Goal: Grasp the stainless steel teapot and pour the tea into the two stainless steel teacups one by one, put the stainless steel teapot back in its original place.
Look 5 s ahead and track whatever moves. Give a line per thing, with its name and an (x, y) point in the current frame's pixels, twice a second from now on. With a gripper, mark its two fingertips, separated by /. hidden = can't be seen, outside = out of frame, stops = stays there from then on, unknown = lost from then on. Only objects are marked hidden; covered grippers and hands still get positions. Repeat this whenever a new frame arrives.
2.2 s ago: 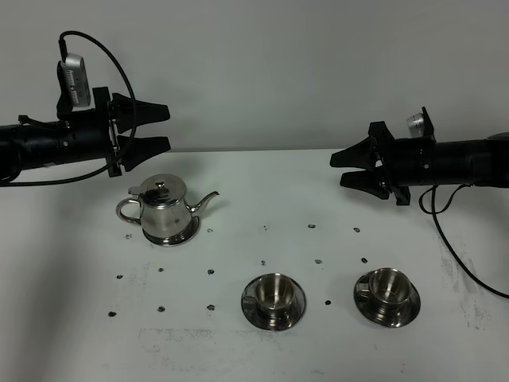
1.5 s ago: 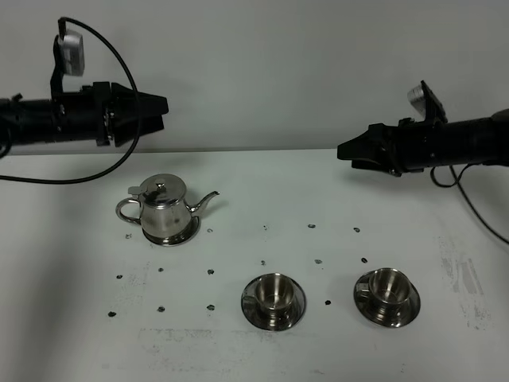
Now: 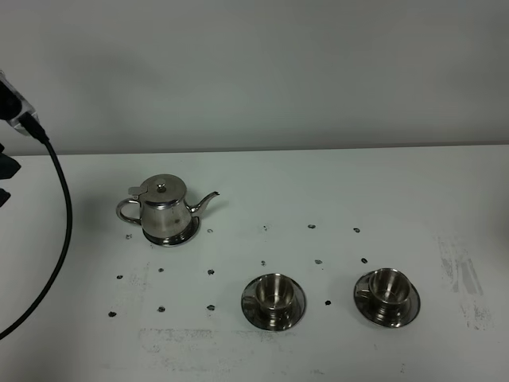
left gripper: (8, 197)/(19, 168) (23, 198)/(36, 173) (38, 199)/(53, 179) (53, 200)/(69, 184) (63, 201)/(79, 185) (84, 205)/(101, 193) (96, 190)/(115, 187) (109, 200)/(127, 198) (105, 213)/(122, 211) (106, 223)/(123, 221) (116, 225)/(132, 221)

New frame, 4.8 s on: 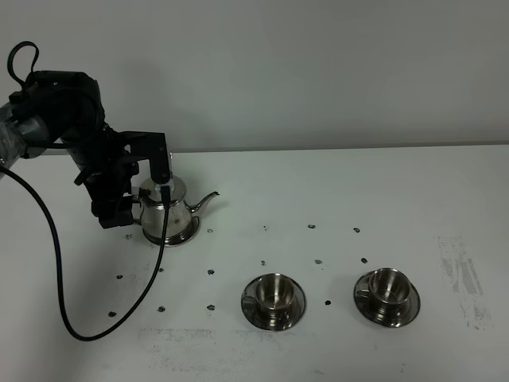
stainless steel teapot: (165, 208) (165, 208) (165, 208) (168, 209) (171, 211) (175, 215) (180, 223) (185, 231) (199, 242) (205, 245) (210, 241)
left gripper: (111, 227)/(126, 224) (121, 224)/(137, 218) (126, 227)/(140, 220) (127, 228)/(140, 220) (128, 229)/(141, 219) (124, 234)/(138, 222) (118, 241)/(133, 227) (112, 248)/(128, 232) (125, 254)/(142, 237) (134, 255)/(151, 238) (139, 247)/(159, 230)

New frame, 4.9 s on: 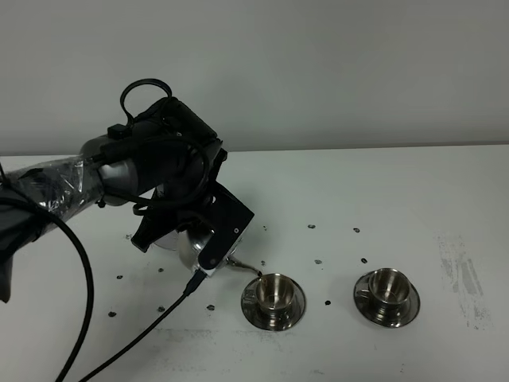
stainless steel teapot: (209, 242) (212, 236) (217, 233) (220, 231) (223, 230) (225, 230) (225, 229) (225, 233) (225, 238) (224, 240) (218, 230)
left gripper: (139, 248)/(158, 232) (142, 242)/(162, 225) (146, 239)/(167, 222) (152, 237)/(172, 219) (157, 233)/(177, 215) (160, 231)/(180, 214) (161, 231)/(181, 213) (160, 235)/(179, 218) (158, 243)/(177, 225) (156, 249)/(174, 232) (149, 256)/(166, 236)

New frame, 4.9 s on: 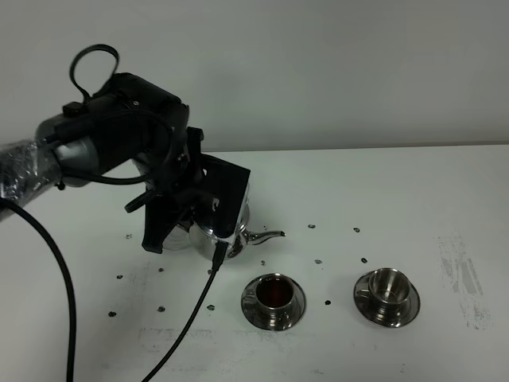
stainless steel teapot: (221, 228) (203, 242) (211, 234) (218, 227) (250, 220) (307, 214) (317, 220) (327, 225) (337, 224) (345, 222) (351, 221)
left gripper: (152, 251)/(169, 232) (134, 281)/(153, 255) (147, 270)/(164, 247) (159, 260)/(175, 239) (190, 246)/(206, 228) (239, 228)/(258, 213) (249, 230)/(267, 215) (259, 231)/(276, 216) (269, 226)/(287, 210) (279, 220)/(297, 204) (287, 214)/(305, 199)

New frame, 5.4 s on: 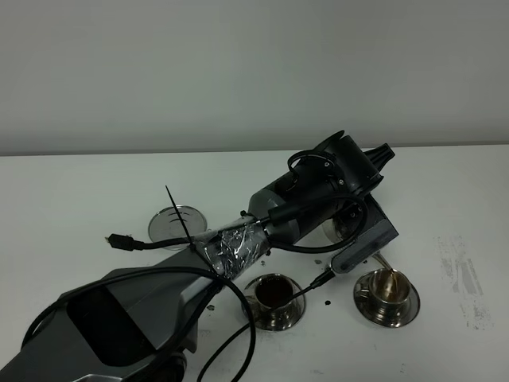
stainless steel teapot: (354, 221) (354, 221) (357, 221) (359, 220) (361, 220) (363, 220) (364, 221) (365, 222) (366, 222) (359, 219) (349, 216)
left gripper: (292, 211)/(309, 197) (294, 210)/(311, 195) (298, 207)/(315, 193) (300, 205)/(318, 191) (304, 203)/(321, 190) (307, 201)/(323, 189) (309, 200)/(325, 188) (310, 200)/(327, 188) (311, 200)/(328, 188) (301, 204)/(319, 190) (285, 209)/(304, 194)

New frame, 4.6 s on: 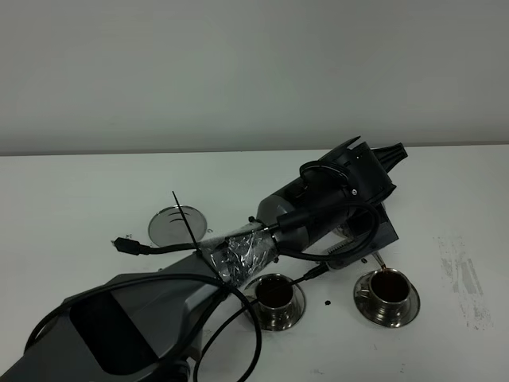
stainless steel teapot: (358, 219) (347, 216) (335, 216) (324, 218) (323, 229) (293, 213) (204, 191) (150, 188) (159, 194) (170, 207) (176, 209)
left gripper: (299, 205)/(317, 190) (282, 211)/(301, 196) (278, 228)/(293, 211) (275, 246)/(286, 227) (277, 258)/(287, 238) (246, 246)/(257, 225) (167, 227)/(171, 209) (136, 220)/(127, 209) (158, 220)/(142, 214) (173, 232)/(156, 226) (179, 234)/(163, 228)

